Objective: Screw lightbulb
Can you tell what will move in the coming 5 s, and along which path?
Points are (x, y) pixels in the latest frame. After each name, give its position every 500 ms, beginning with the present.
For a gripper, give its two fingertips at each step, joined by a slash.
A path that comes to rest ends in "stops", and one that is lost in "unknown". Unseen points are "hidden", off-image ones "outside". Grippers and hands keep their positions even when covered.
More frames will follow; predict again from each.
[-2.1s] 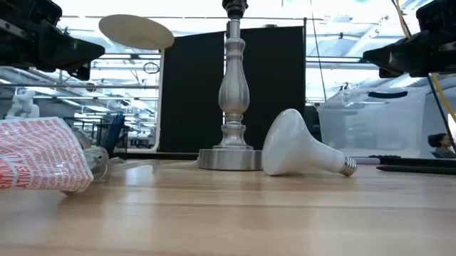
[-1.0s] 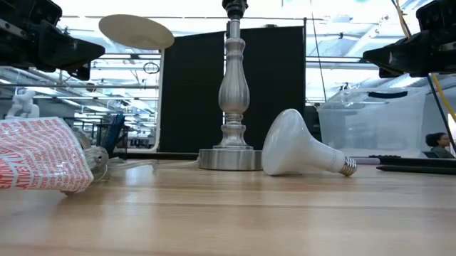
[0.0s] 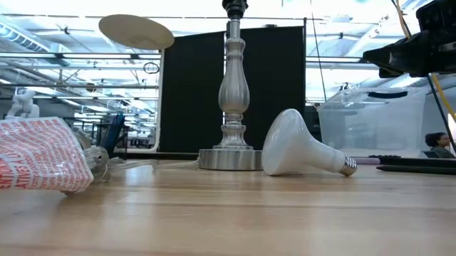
robot's left gripper: outside outside outside (338, 39)/(369, 43) (320, 83)/(344, 94) (307, 102)/(325, 114) (302, 112)/(318, 121) (298, 117)/(316, 122) (295, 118)/(313, 123) (298, 109)/(315, 113) (297, 44)/(317, 39)
robot's right gripper: (364, 56)/(364, 56) (364, 56)/(364, 56) (364, 56)/(364, 56) (364, 56)/(364, 56) (364, 56)/(364, 56) (363, 39)/(363, 39) (358, 18)/(358, 18) (340, 33)/(340, 33) (348, 89)/(347, 90) (348, 96)/(342, 100) (344, 127)/(318, 134)

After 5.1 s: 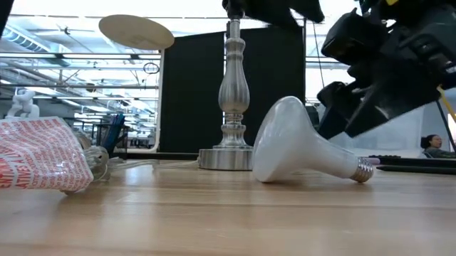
white light bulb: (305, 144) (301, 139) (294, 131) (271, 63) hidden hidden hidden hidden hidden hidden hidden
robot's left gripper: (295, 27)/(315, 20) outside outside outside outside outside outside outside outside outside outside
robot's right gripper: (347, 134)/(316, 140) (324, 185)/(300, 174) (308, 164)/(295, 160) (261, 20)/(255, 27) outside outside outside outside outside outside outside

